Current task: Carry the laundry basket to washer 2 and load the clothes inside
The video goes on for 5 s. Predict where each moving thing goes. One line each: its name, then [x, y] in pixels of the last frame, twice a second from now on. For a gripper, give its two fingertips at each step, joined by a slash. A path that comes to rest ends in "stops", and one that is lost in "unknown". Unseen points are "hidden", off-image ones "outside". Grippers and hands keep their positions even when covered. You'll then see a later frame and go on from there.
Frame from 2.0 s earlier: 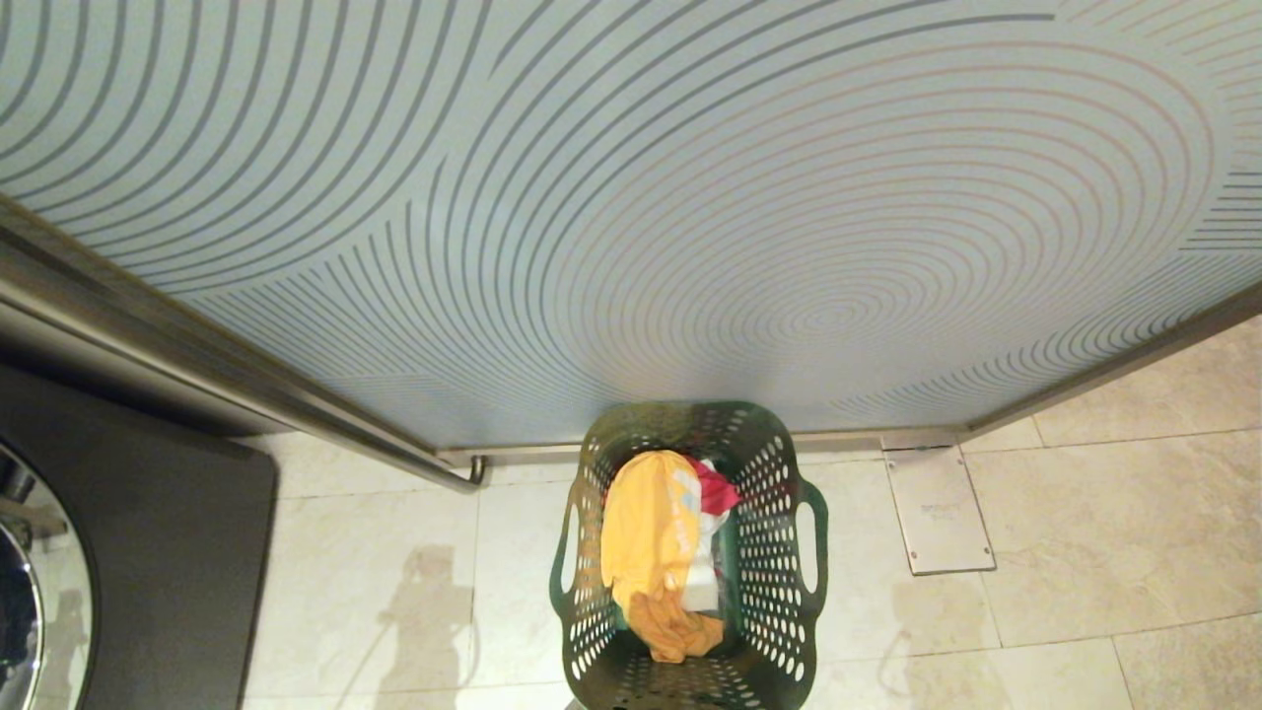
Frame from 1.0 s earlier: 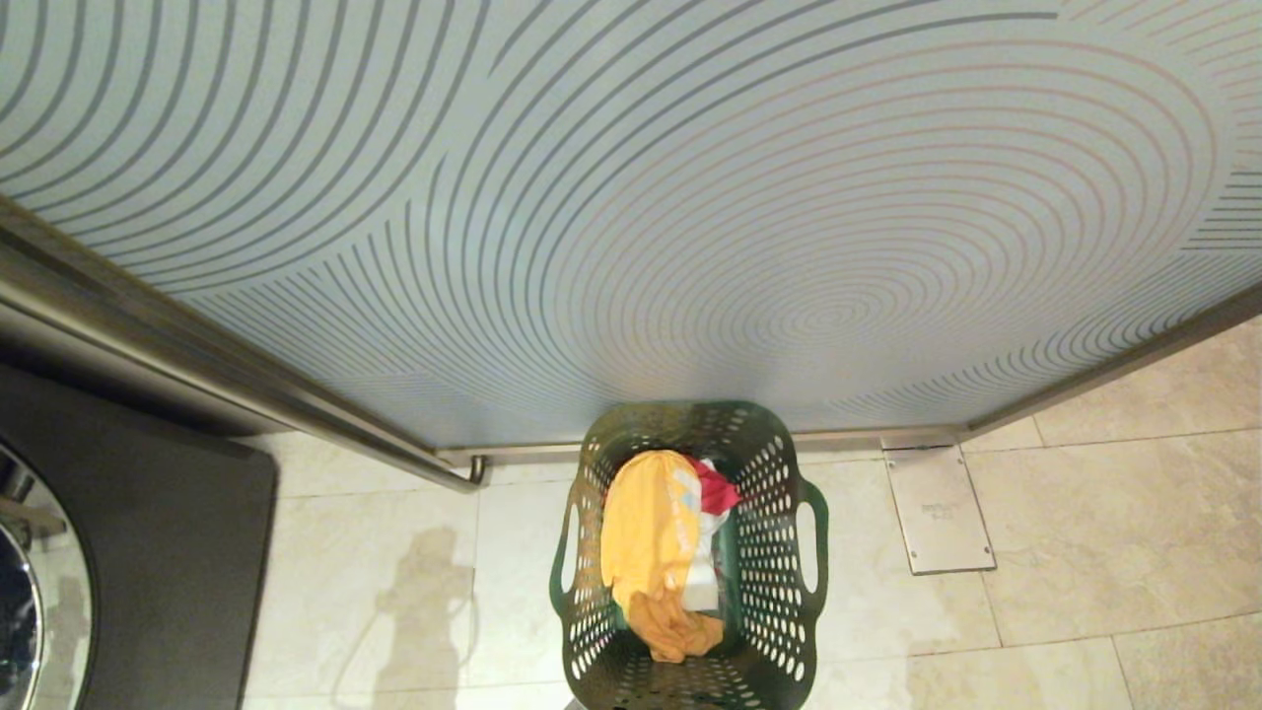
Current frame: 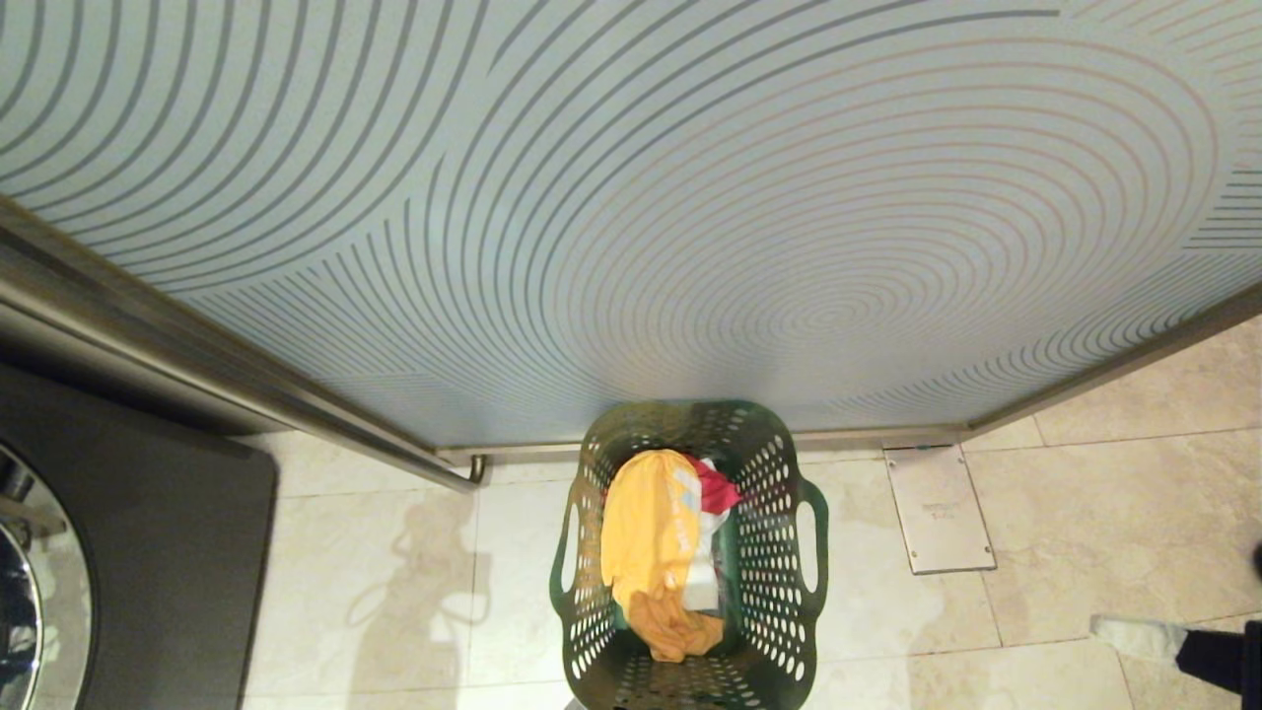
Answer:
robot's left gripper: outside outside outside [516, 658]/[547, 663] [503, 638]/[573, 647] [551, 596]/[630, 604] [557, 576]/[640, 590] [553, 566]/[639, 582] [558, 542]/[638, 560] [541, 504]/[628, 520] [516, 507]/[597, 522]
robot's right gripper: [1097, 613]/[1100, 614] [1026, 639]/[1029, 639] [927, 619]/[929, 619] [874, 605]/[911, 610] [857, 598]/[920, 615] [855, 601]/[928, 617] [856, 597]/[932, 613] [848, 589]/[924, 606] [839, 570]/[913, 586] [840, 576]/[915, 592] [847, 590]/[923, 607]

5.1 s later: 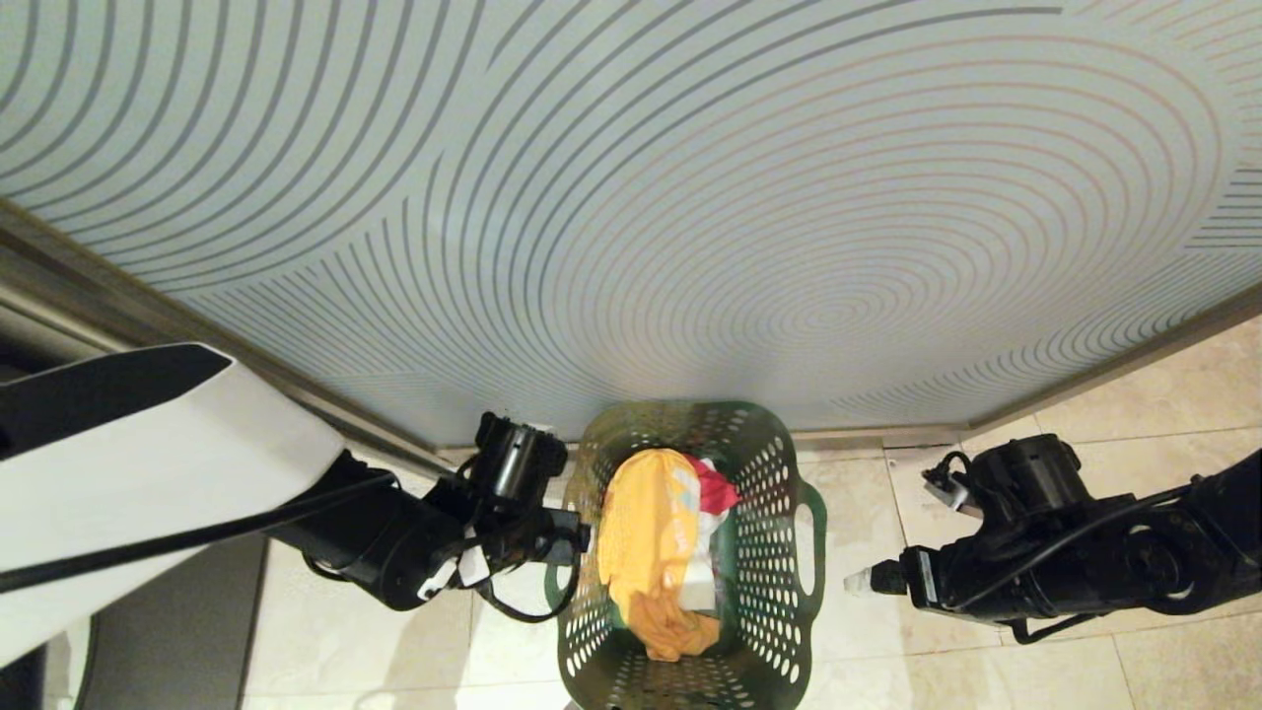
green laundry basket with clothes: [684, 560] [684, 560] [684, 560] [684, 560] [684, 560] [685, 560] [688, 560] [693, 561] [707, 562] stops
robot's left gripper: [510, 522]/[591, 537] [519, 564]/[601, 570] [533, 580]/[616, 589] [546, 590]/[630, 598] [564, 583]/[645, 589] [572, 580]/[652, 586] [590, 580]/[668, 580] [600, 577]/[677, 574] [632, 571]/[710, 570] [641, 567]/[719, 568] [627, 554]/[706, 555]
robot's right gripper: [847, 583]/[922, 599] [831, 542]/[902, 557] [800, 520]/[865, 534] [769, 482]/[830, 496] [731, 487]/[792, 502] [717, 501]/[779, 516] [712, 509]/[774, 523] [705, 515]/[767, 527] [717, 529]/[785, 539] stops

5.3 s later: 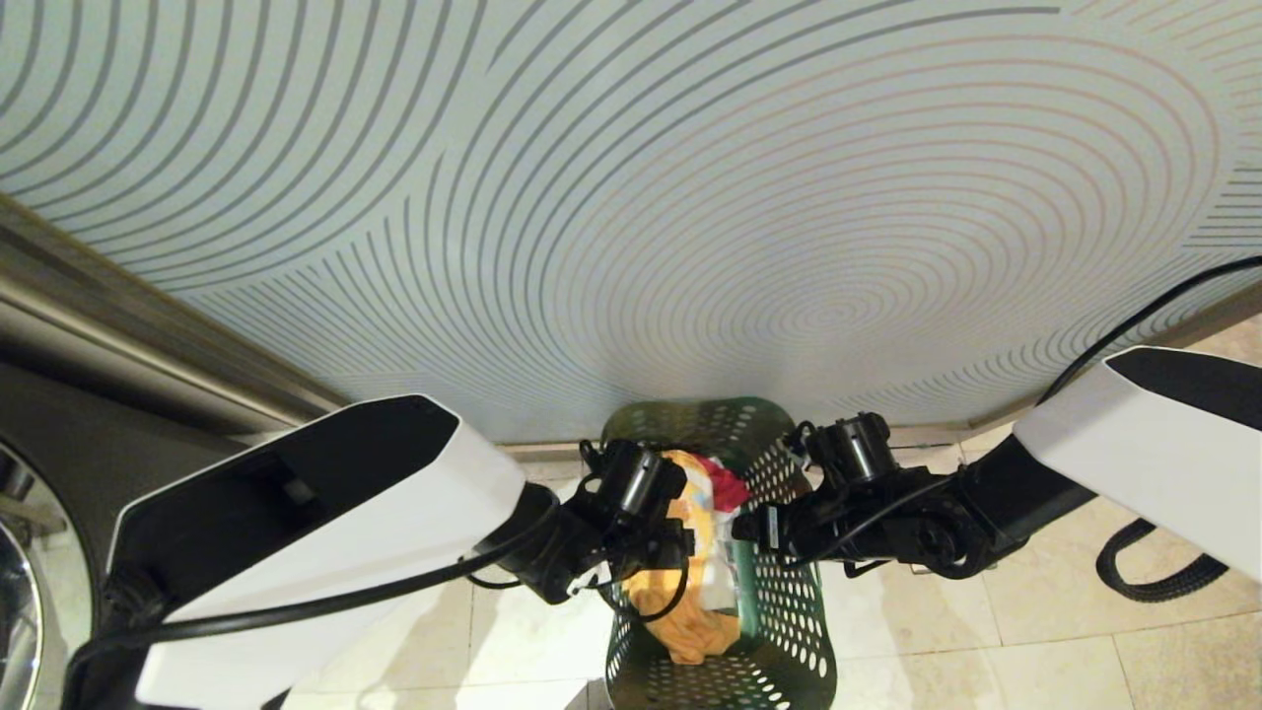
robot's left gripper: [620, 546]/[698, 547] [613, 540]/[693, 542] [604, 539]/[684, 539] [611, 556]/[691, 551] [619, 575]/[701, 573] [645, 591]/[695, 592] [672, 597]/[678, 596] [702, 593]/[709, 592] [720, 593]/[727, 589] [725, 581]/[731, 576] [714, 593]/[721, 589]
robot's right gripper: [715, 529]/[782, 538] [712, 528]/[779, 537] [712, 529]/[779, 538] [712, 529]/[780, 538] [713, 531]/[780, 540] [724, 536]/[773, 542] [749, 540]/[755, 541] [743, 527]/[749, 529] [737, 522]/[742, 524] [731, 533]/[736, 535] [729, 538]/[734, 541]

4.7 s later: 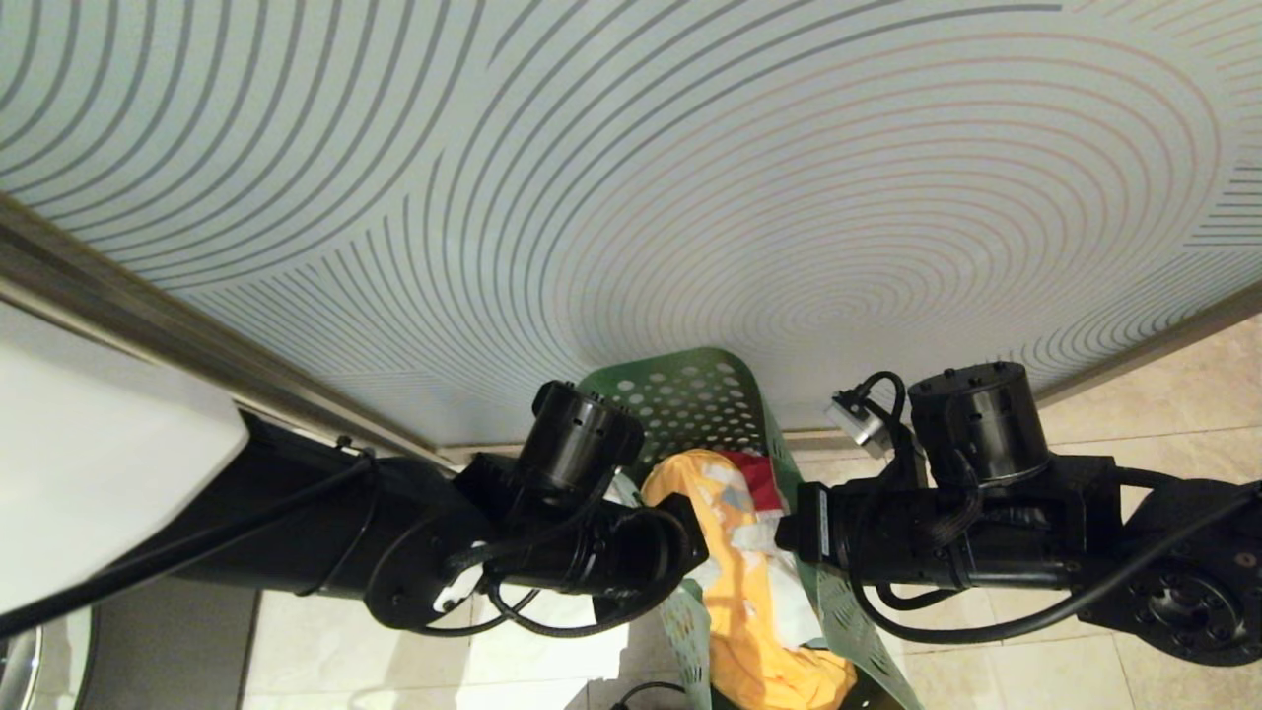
green laundry basket with clothes: [730, 572] [728, 574] [724, 580] [721, 584] [718, 589] [717, 594] [715, 598] [715, 602] stops
robot's left gripper: [720, 583]/[727, 579] [714, 588]/[721, 584] [707, 602]/[714, 598] [706, 608]/[713, 603] [706, 608]/[713, 604] [710, 614]/[717, 610] stops
robot's right gripper: [727, 537]/[733, 539] [731, 536]/[736, 538] [733, 544]/[739, 546] [734, 554]/[740, 556] [734, 555]/[740, 557] [732, 555]/[738, 557] [734, 560]/[740, 562] [735, 565]/[741, 566] stops

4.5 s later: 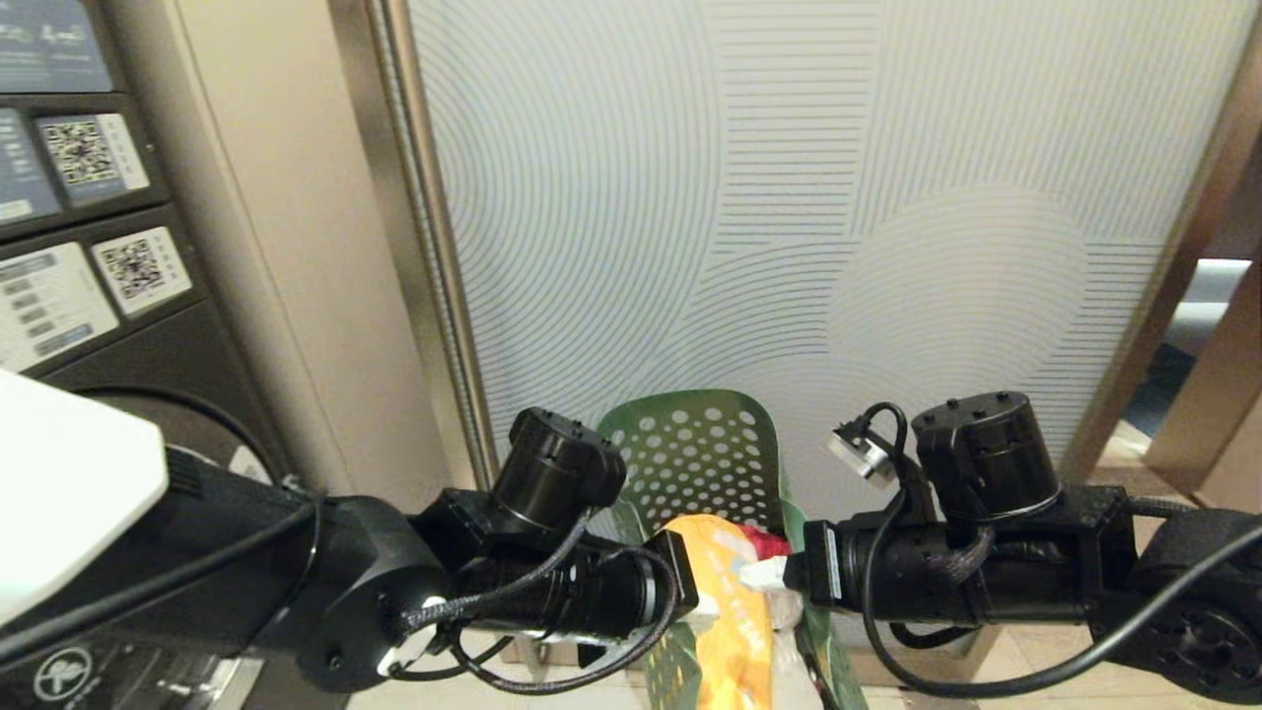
robot's left gripper: [712, 618]/[719, 613] [712, 618]/[720, 613] [713, 617]/[720, 613] [711, 620]/[718, 615] [715, 616]/[722, 612] [715, 618]/[722, 614] [717, 620]/[724, 616] [718, 624]/[725, 620] [721, 621]/[728, 617] [727, 619]/[734, 616] [771, 583]/[779, 579]

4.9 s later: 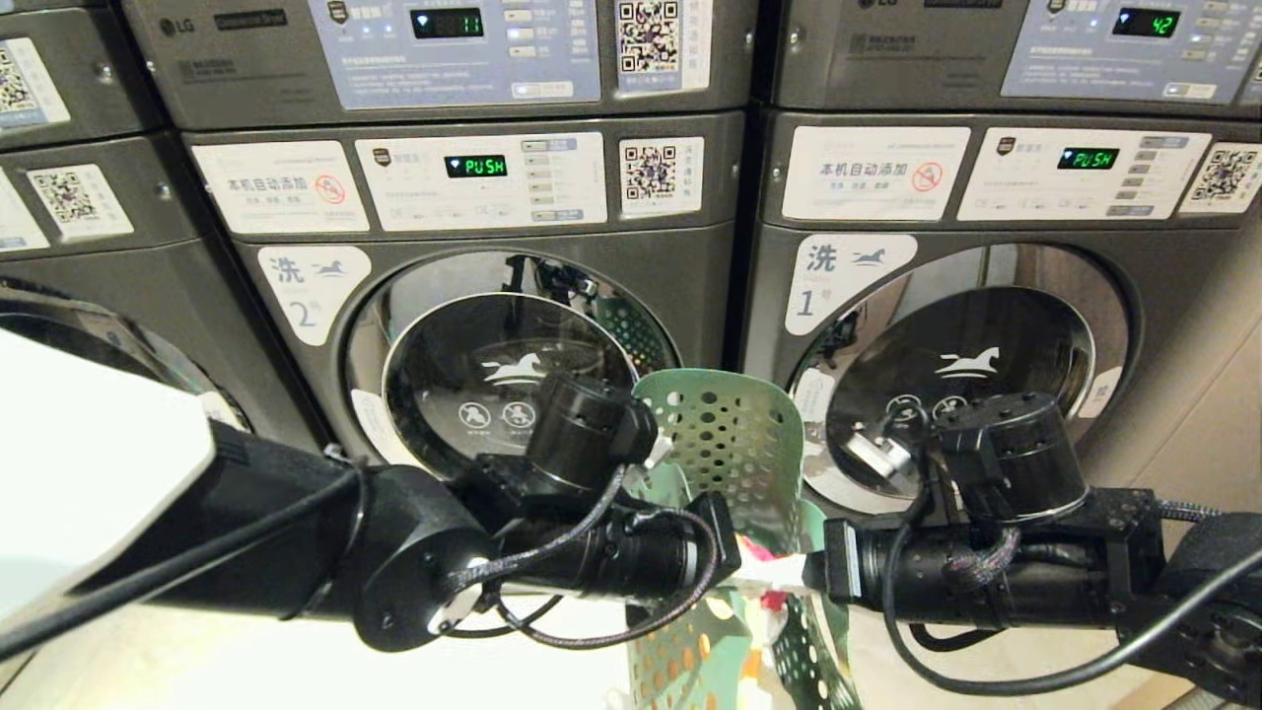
green laundry basket with clothes: [735, 596] [752, 593] [768, 591] [783, 586] [789, 577] [790, 567] [791, 557] [792, 550] [790, 545] [779, 548] [759, 553]
robot's left gripper: [767, 586]/[774, 582] [787, 580]/[794, 576] [789, 586]/[796, 582] [790, 587]/[797, 583] [797, 588]/[804, 584] [796, 592]/[803, 588] [794, 596]/[801, 592] [794, 597]/[801, 593] [790, 593]/[796, 589] [769, 616]/[813, 595] [666, 626]/[739, 603]
robot's right gripper: [754, 567]/[760, 569] [790, 539]/[796, 542] [807, 549]/[813, 552] [806, 536]/[811, 540] [813, 539]/[818, 542] [814, 547]/[819, 550] [812, 550]/[818, 554] [810, 555]/[816, 558] [808, 555]/[814, 559] [807, 557]/[814, 561] [826, 556]/[833, 561]

